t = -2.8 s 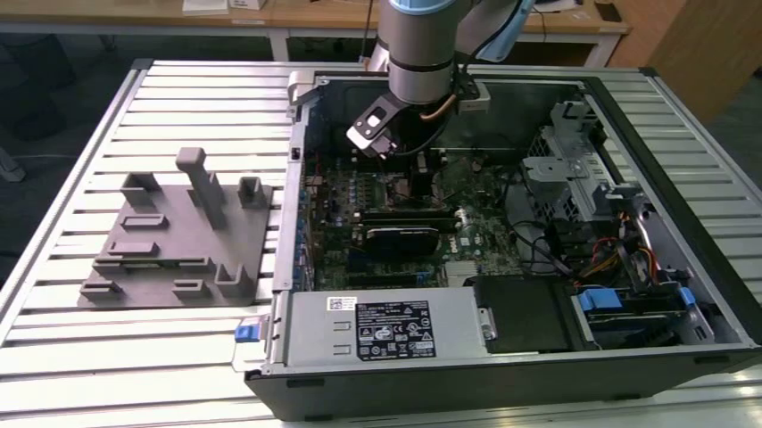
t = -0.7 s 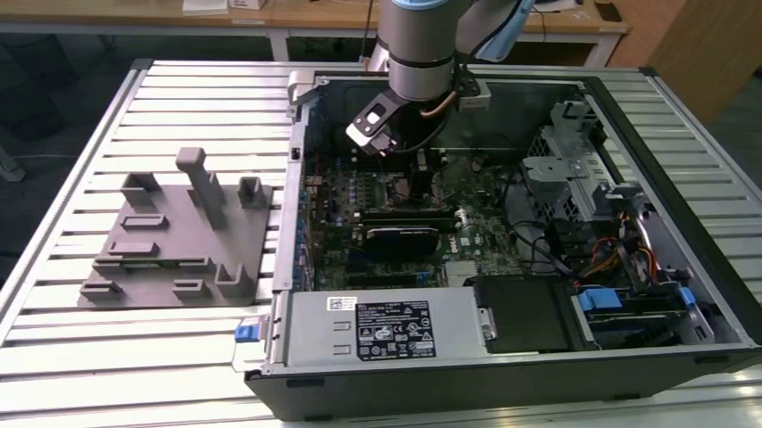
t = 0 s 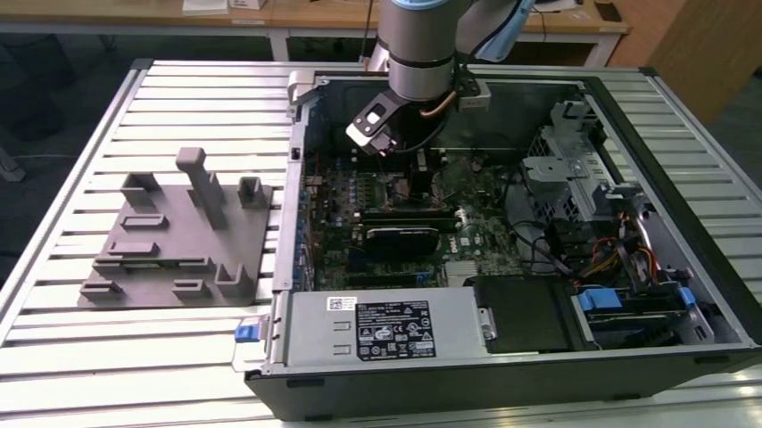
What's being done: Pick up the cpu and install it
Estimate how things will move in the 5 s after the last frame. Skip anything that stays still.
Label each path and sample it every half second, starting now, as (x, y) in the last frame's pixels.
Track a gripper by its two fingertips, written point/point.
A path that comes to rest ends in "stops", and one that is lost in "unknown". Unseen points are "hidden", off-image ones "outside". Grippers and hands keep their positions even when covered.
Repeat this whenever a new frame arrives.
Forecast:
gripper: (412, 206)/(409, 186) (412, 206)/(409, 186) (412, 207)/(409, 184) (413, 206)/(409, 183) (413, 204)/(409, 181) (413, 204)/(409, 181) (412, 200)/(410, 186) (411, 196)/(411, 191) (411, 193)/(411, 193) stops

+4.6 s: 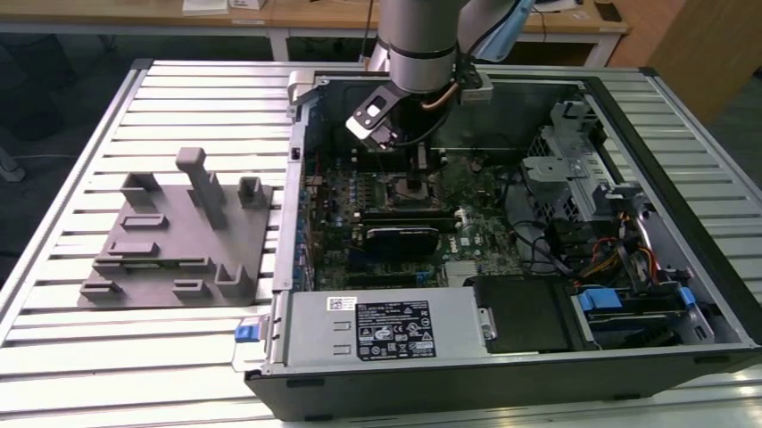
gripper: (411, 193)/(411, 192) (412, 189)/(412, 188) (413, 183)/(413, 183) (414, 178)/(414, 177) (415, 173)/(415, 173) (415, 173)/(415, 173) (415, 173)/(415, 173) (417, 173)/(417, 173) (418, 173)/(418, 173) stops

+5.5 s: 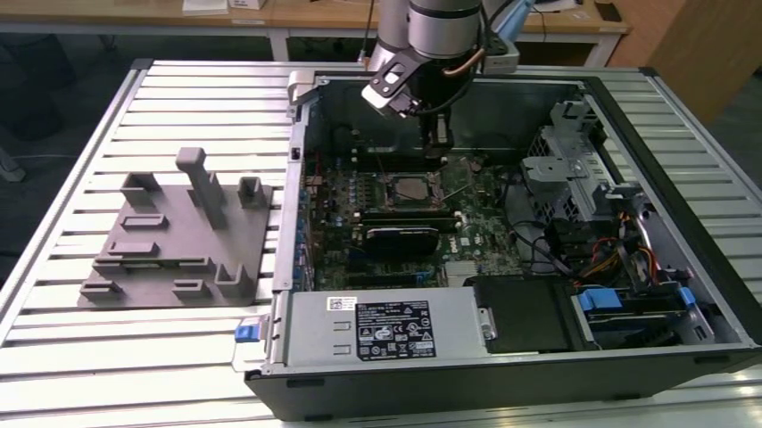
gripper: (427, 173)/(427, 173) (430, 173)/(430, 173) (434, 173)/(434, 173) (438, 173)/(438, 173) (442, 173)/(441, 173) (443, 169)/(443, 169) (443, 167)/(443, 167) (444, 167)/(444, 167) (447, 167)/(447, 167) (451, 167)/(451, 167) (456, 167)/(456, 167)

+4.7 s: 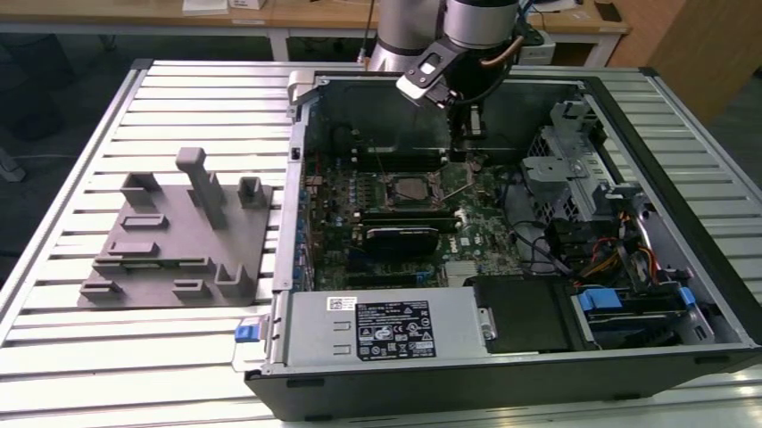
gripper: (453, 167)/(453, 167) (458, 167)/(458, 167) (462, 167)/(462, 167) (468, 167)/(468, 166) (473, 166)/(473, 166) (478, 166)/(478, 166) (482, 166)/(482, 166) (481, 170)/(481, 170) (479, 174)/(479, 174) stops

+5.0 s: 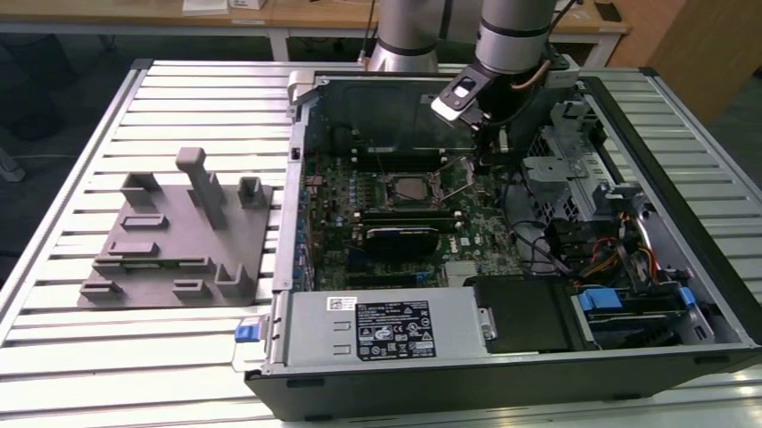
metal CPU socket load plate: (454, 180) (452, 178) (449, 177) (445, 176) (441, 175) (437, 175) (434, 176) (425, 180) (414, 187) stops
gripper: (477, 180)/(477, 179) (473, 180)/(473, 179) (466, 180)/(466, 179) (459, 179)/(459, 179) (452, 179)/(452, 178) (448, 179)/(447, 179) (444, 179)/(444, 179) (438, 179)/(437, 179) (435, 179)/(435, 179) stops

